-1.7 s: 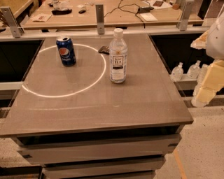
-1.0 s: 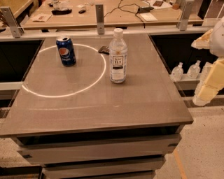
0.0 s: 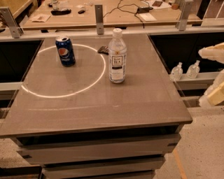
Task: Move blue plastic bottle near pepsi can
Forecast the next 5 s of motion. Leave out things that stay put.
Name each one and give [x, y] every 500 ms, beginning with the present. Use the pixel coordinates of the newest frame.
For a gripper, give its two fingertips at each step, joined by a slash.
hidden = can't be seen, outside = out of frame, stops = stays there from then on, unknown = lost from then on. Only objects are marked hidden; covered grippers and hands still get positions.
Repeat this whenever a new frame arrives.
robot gripper with yellow fingers: [202, 103]/[200, 53] [195, 111]/[201, 66] [191, 112]/[201, 70] [188, 112]/[201, 70] [185, 111]/[200, 70] [167, 107]/[186, 68] [149, 103]/[172, 67] [132, 99]/[159, 66] [123, 91]/[152, 64] [115, 85]/[146, 59] [109, 81]/[138, 55]

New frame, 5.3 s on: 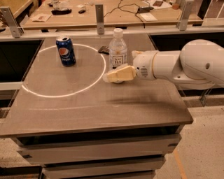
clear plastic tea bottle with white cap: [118, 58] [118, 58] [118, 57] [118, 57] [117, 57] [111, 53] [100, 49] [86, 47] [73, 47] [71, 46] [74, 45]
robot gripper with yellow fingers: [104, 78]/[133, 53] [103, 72]/[127, 49] [105, 66]/[121, 49] [107, 63]/[116, 51] [106, 63]/[115, 51] [100, 59]/[109, 47] [90, 55]/[98, 43] [75, 54]/[84, 42] [63, 53]/[71, 42] [61, 52]/[69, 40] [64, 50]/[72, 39]

